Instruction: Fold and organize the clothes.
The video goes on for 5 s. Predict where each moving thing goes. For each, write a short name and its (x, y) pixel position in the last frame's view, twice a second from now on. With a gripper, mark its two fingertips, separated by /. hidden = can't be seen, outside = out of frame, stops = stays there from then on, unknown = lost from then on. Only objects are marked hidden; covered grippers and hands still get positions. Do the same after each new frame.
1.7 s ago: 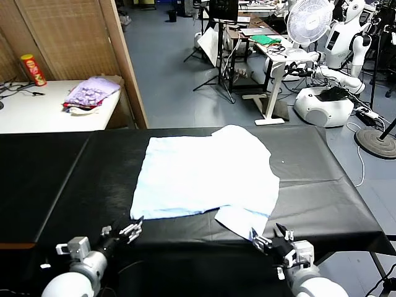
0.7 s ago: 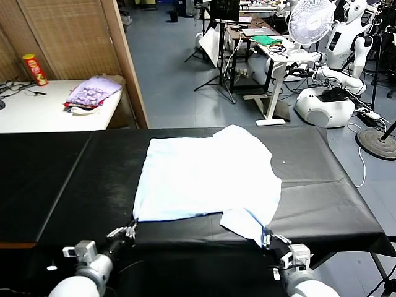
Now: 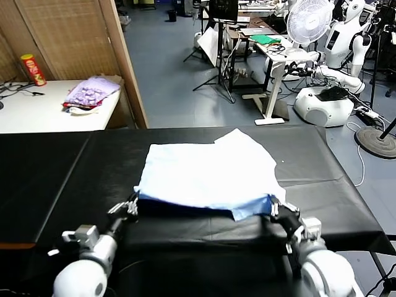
light blue T-shirt: (212, 176) (212, 173) (212, 171) (211, 171) (208, 179) (205, 186) (205, 186) (205, 186) (203, 186) (200, 185) (199, 189)
robot's left gripper: (140, 190)/(142, 190) (147, 175)/(148, 176) (134, 187)/(155, 188) (144, 198)/(149, 198) (132, 211)/(134, 211) (109, 207)/(134, 209) (131, 169)/(151, 168) (137, 160)/(155, 158) (145, 161)/(147, 161) (138, 153)/(139, 153) (127, 174)/(129, 174)
robot's right gripper: (267, 182)/(265, 182) (265, 169)/(255, 172) (283, 189)/(267, 191) (277, 199)/(275, 199) (280, 209)/(273, 210) (288, 186)/(265, 190) (267, 142)/(247, 146) (248, 143)/(233, 145) (234, 146)/(233, 146) (243, 137)/(242, 137) (258, 164)/(256, 164)

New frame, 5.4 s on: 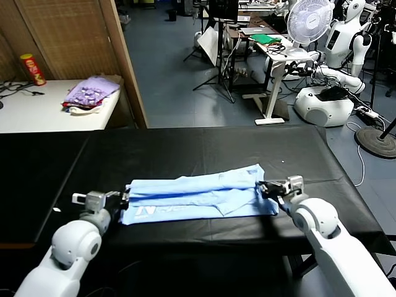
light blue T-shirt: (200, 196) (200, 196) (198, 193) (195, 190) (195, 191) (196, 191) (153, 191) (175, 189) (181, 190) stops
robot's left gripper: (127, 189)/(132, 190) (125, 185)/(146, 185) (135, 184)/(140, 183) (130, 174)/(135, 174) (114, 187)/(135, 183) (130, 191)/(133, 191) (87, 179)/(89, 180) (159, 181)/(161, 181) (200, 181)/(202, 181) (170, 177)/(188, 173) (145, 189)/(159, 179)
robot's right gripper: (265, 179)/(254, 181) (273, 163)/(253, 165) (256, 166)/(254, 167) (258, 167)/(245, 167) (264, 161)/(243, 163) (264, 157)/(242, 159) (265, 156)/(243, 157) (272, 163)/(249, 164) (270, 164)/(248, 166) (263, 166)/(241, 168) (260, 165)/(239, 167)

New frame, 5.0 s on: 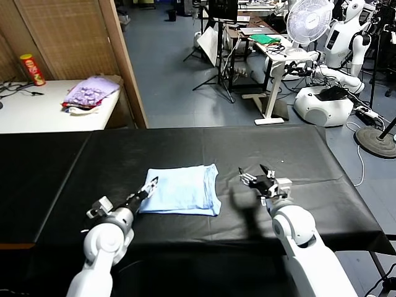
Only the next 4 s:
light blue T-shirt: (181, 191) (181, 191) (137, 184) (84, 174) (148, 181) (156, 184) (160, 184) stops
robot's left gripper: (145, 189)/(159, 179) (150, 189)/(153, 187) (111, 175)/(114, 175) (75, 152)/(78, 153) (169, 171)/(173, 172) (160, 165)/(183, 170) (140, 175)/(164, 179) (122, 190)/(146, 191) (103, 214)/(130, 214)
robot's right gripper: (260, 165)/(239, 167) (260, 165)/(239, 167) (265, 166)/(243, 168) (263, 169)/(241, 172) (254, 175)/(232, 179) (218, 175)/(199, 176) (193, 172)/(190, 173) (218, 161)/(204, 169) (260, 191)/(236, 199)

